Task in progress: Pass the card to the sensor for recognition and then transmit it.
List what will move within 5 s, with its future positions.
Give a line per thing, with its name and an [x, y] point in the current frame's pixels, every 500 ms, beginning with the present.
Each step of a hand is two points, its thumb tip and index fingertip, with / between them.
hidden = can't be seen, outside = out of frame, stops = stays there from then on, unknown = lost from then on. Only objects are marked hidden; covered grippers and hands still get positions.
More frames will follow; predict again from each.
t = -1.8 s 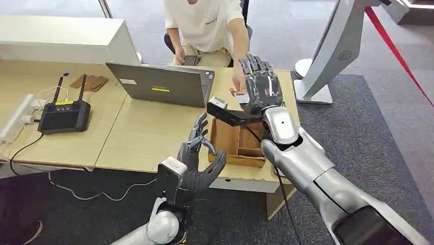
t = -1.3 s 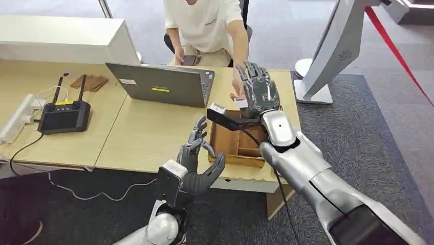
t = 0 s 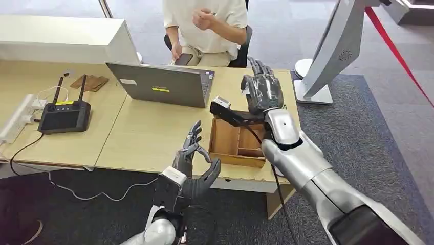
white ID card: [248, 90] [269, 102] [290, 113] [305, 125] [297, 138] [290, 148] [285, 152] [287, 152] [289, 153] [292, 148] [299, 133]
left robot hand: [218, 160]/[210, 162] [201, 157]/[193, 160] [184, 154]/[177, 158] [172, 151]/[164, 156] [177, 147]/[169, 152] [182, 146]/[175, 150] [187, 148]/[180, 152] [188, 149]/[181, 154] stops
right robot hand: [247, 93]/[243, 87] [267, 105]/[262, 99] [287, 117]/[281, 112] [302, 129]/[295, 124] [295, 141]/[289, 137] [291, 151]/[285, 146] [289, 156]/[286, 151] [291, 159]/[287, 154] [292, 161]/[289, 157] [295, 155]/[291, 151] [299, 139]/[294, 135]
human hand on the right: [208, 11]/[202, 14] [206, 7]/[201, 9] [204, 4]/[200, 4] [204, 9]/[201, 8] [213, 47]/[212, 51] [218, 70]/[218, 75] [218, 69]/[219, 74] [220, 68]/[220, 74] stops

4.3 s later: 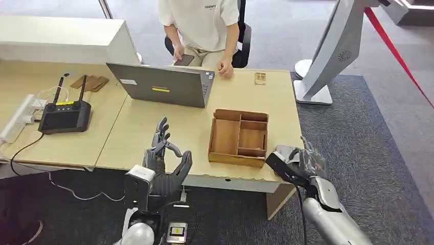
white ID card: [290, 154] [296, 139] [303, 124] [310, 109] [294, 99] [277, 90] [261, 80] hidden [258, 77] hidden [233, 76]
left robot hand: [189, 152]/[181, 156] [190, 151]/[183, 156] [192, 151]/[184, 155] [193, 150]/[186, 154] [200, 150]/[193, 153] [207, 149]/[200, 153] [214, 148]/[207, 152] [216, 149]/[209, 153] [218, 150]/[210, 154] [218, 152]/[211, 155] [209, 153]/[202, 157]
right robot hand: [293, 162]/[290, 158] [297, 146]/[293, 141] [302, 129]/[296, 125] [306, 113]/[300, 108] [291, 102]/[285, 97] [276, 92]/[271, 85] [261, 81]/[256, 74] [261, 85]/[256, 79] [261, 88]/[256, 73] [263, 87]/[257, 56] [267, 79]/[274, 49]
human hand on the left: [181, 58]/[176, 62] [181, 58]/[176, 62] [181, 58]/[176, 62] [181, 58]/[176, 62] [179, 59]/[174, 63] [176, 60]/[172, 64] [174, 62]/[171, 65] [173, 60]/[170, 64] [173, 59]/[171, 63] [176, 58]/[173, 62] [178, 58]/[174, 62]
human hand on the right: [220, 67]/[220, 73] [221, 66]/[220, 72] [222, 65]/[221, 71] [222, 64]/[222, 70] [234, 68]/[231, 75] [245, 72]/[240, 81] [256, 76]/[250, 86] [258, 72]/[252, 86] [252, 71]/[257, 73] [235, 69]/[238, 74] [228, 68]/[232, 73]

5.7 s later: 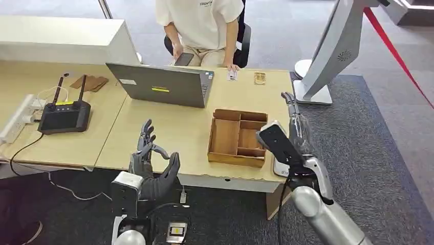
left robot hand: [176, 153]/[168, 158] [174, 151]/[167, 157] [174, 149]/[167, 155] [178, 147]/[170, 152] [182, 146]/[174, 151] [183, 147]/[175, 152] [187, 150]/[172, 132] [189, 150]/[169, 116] stops
right robot hand: [275, 124]/[283, 94] [266, 146]/[274, 109] [254, 158]/[265, 118] [252, 163]/[263, 123] [252, 165]/[259, 127] [248, 169]/[252, 130] [245, 170]/[248, 132] [245, 166]/[247, 128] [247, 163]/[249, 125] stops

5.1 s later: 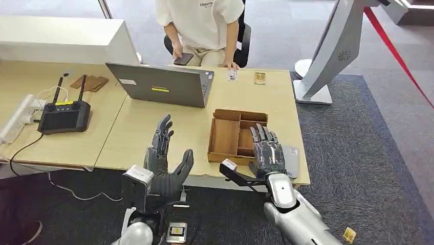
right robot hand: [250, 164]/[251, 128] [248, 165]/[247, 129] [245, 168]/[243, 132] [244, 170]/[242, 134] [244, 168]/[242, 132] [246, 166]/[244, 131] [247, 167]/[245, 133] [248, 168]/[247, 133] [249, 167]/[248, 133] [250, 167]/[250, 133] [251, 164]/[251, 137]

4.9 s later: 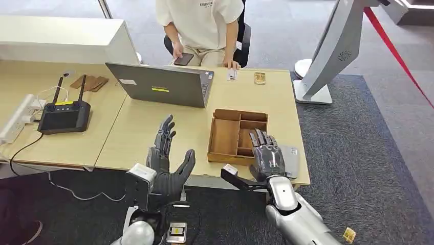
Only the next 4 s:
left robot hand: [192, 150]/[172, 116] [194, 151]/[174, 117] [194, 151]/[174, 117] [195, 150]/[175, 116] [196, 150]/[176, 116] [197, 149]/[177, 115] [201, 147]/[182, 113] [215, 144]/[197, 108] [221, 146]/[204, 108]
right robot hand: [251, 166]/[251, 133] [253, 158]/[251, 148] [253, 157]/[251, 148] [254, 152]/[250, 144] [263, 115]/[258, 108] [271, 81]/[265, 74] [267, 77]/[263, 69] [255, 78]/[252, 69] [251, 88]/[249, 63]
human hand on the right: [229, 68]/[235, 70] [229, 68]/[235, 70] [229, 68]/[235, 70] [229, 68]/[235, 70] [232, 61]/[236, 68] [236, 56]/[240, 70] [246, 69]/[251, 88] [247, 78]/[245, 91] [246, 70]/[245, 82]

